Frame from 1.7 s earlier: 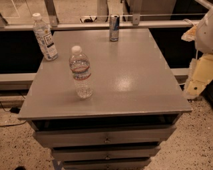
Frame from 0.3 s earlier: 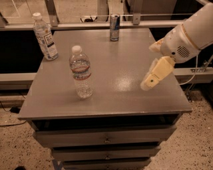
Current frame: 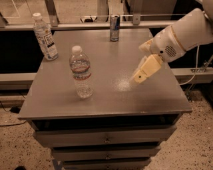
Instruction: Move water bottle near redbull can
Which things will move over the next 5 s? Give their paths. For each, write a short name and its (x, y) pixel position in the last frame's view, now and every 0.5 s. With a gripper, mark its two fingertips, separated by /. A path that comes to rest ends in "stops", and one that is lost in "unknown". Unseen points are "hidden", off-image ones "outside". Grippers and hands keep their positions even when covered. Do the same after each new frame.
clear water bottle with red-striped label: (81, 73) (81, 73) (81, 73) (81, 73) (81, 73) (81, 73) (81, 72) (83, 69) (88, 66) (105, 51) (107, 47)
robot gripper: (132, 82)/(140, 47) (113, 79)/(125, 46) (97, 76)/(112, 43) (87, 75)/(104, 41) (86, 75)/(103, 41) (78, 79)/(93, 44) (73, 76)/(85, 50) (72, 71)/(81, 55) (79, 68)/(87, 53) (95, 53)/(105, 38) (98, 50)/(108, 34)

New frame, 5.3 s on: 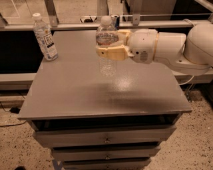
clear water bottle with red-striped label: (107, 46) (120, 36) (135, 24) (139, 19) (138, 19) (134, 20) (130, 21) (130, 22) (129, 23) stops
robot gripper: (98, 49)/(108, 33) (110, 38)/(120, 23) (126, 23)/(136, 12) (131, 18)/(140, 8) (131, 17)/(139, 9) (127, 19)/(135, 11) (123, 20)/(130, 13) (123, 21)/(130, 13) (122, 22)/(129, 14) (120, 24)/(131, 15) (116, 29)/(138, 15)

